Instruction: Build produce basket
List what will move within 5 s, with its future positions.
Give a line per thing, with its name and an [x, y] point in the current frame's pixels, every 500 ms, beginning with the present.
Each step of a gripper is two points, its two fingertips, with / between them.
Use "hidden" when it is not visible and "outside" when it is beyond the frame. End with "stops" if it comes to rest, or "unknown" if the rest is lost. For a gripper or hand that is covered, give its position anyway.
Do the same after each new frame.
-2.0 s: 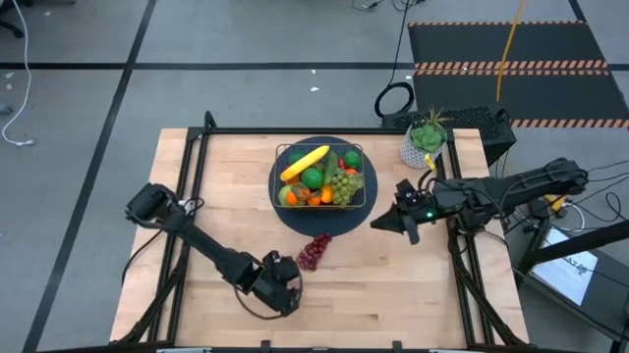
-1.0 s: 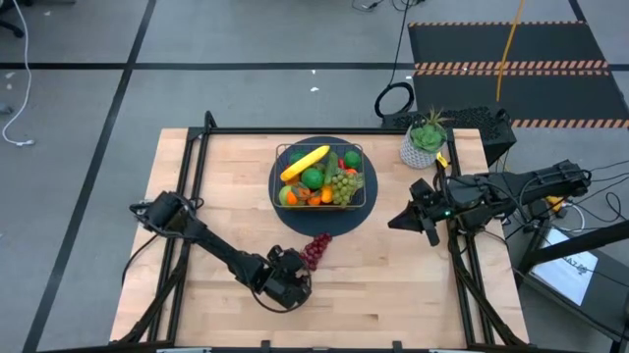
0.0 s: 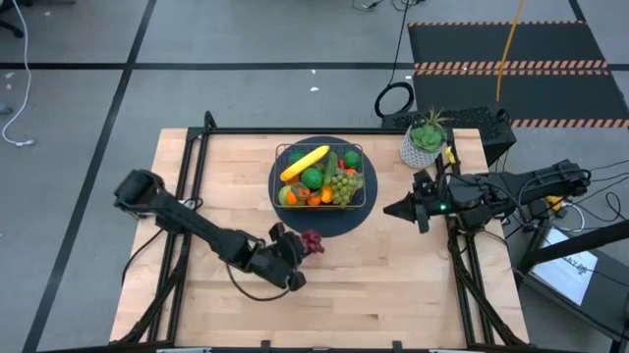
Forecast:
red grape bunch: [310, 243] [300, 227] [284, 191] [276, 157] [266, 130] [262, 116] [268, 122] [271, 125] [274, 129] [294, 134] [318, 141]
robot's left gripper: [311, 253]/[311, 254] [304, 238]/[304, 239] [288, 205]/[288, 206] [284, 166]/[284, 167] [274, 133]/[274, 133] [265, 106]/[266, 106] [275, 133]/[275, 134] [275, 139]/[276, 140] [276, 142]/[276, 143] [306, 147]/[306, 148] [328, 155]/[328, 156]
robot's right gripper: [384, 211]/[384, 211] [368, 205]/[368, 205] [361, 214]/[361, 214] [376, 196]/[376, 196] [384, 186]/[384, 186] [383, 188]/[383, 188] [383, 188]/[383, 188] [383, 187]/[383, 187] [384, 173]/[384, 173] [385, 164]/[385, 164] [385, 164]/[385, 164]

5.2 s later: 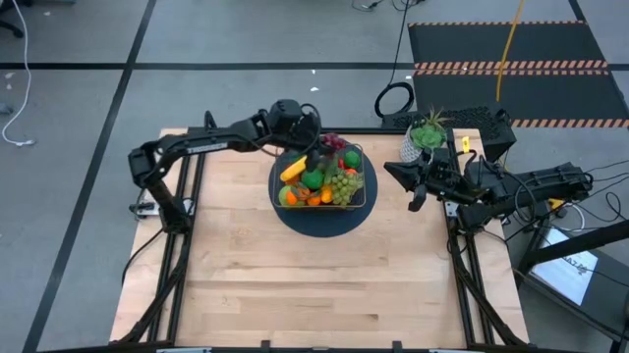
red grape bunch: [328, 143] [328, 157] stops
robot's left gripper: [333, 151]/[333, 151] [326, 164]/[327, 166] [306, 171]/[306, 172] [295, 164]/[298, 171] [281, 146]/[284, 156] [278, 162]/[278, 163] [268, 187]/[268, 189] [273, 200]/[273, 200] [267, 206]/[267, 206] stops
robot's right gripper: [385, 164]/[385, 164] [385, 164]/[385, 164] [385, 164]/[385, 164] [385, 164]/[385, 164] [384, 166]/[384, 166] [375, 194]/[375, 194] [379, 212]/[379, 212] [381, 220]/[381, 220] [387, 224]/[387, 224] [393, 219]/[393, 219] [395, 208]/[395, 208]

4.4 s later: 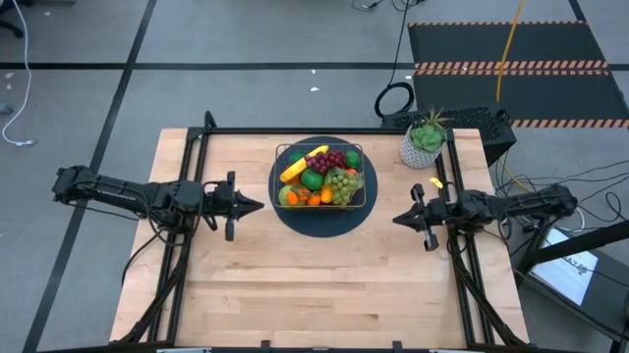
robot's left gripper: [264, 206]/[264, 207] [264, 204]/[264, 204] [264, 204]/[264, 204] [259, 206]/[259, 206] [249, 200]/[249, 200] [245, 198]/[245, 199] [246, 203]/[246, 203] [246, 208]/[246, 208] stops
robot's right gripper: [392, 222]/[392, 222] [396, 207]/[396, 207] stops

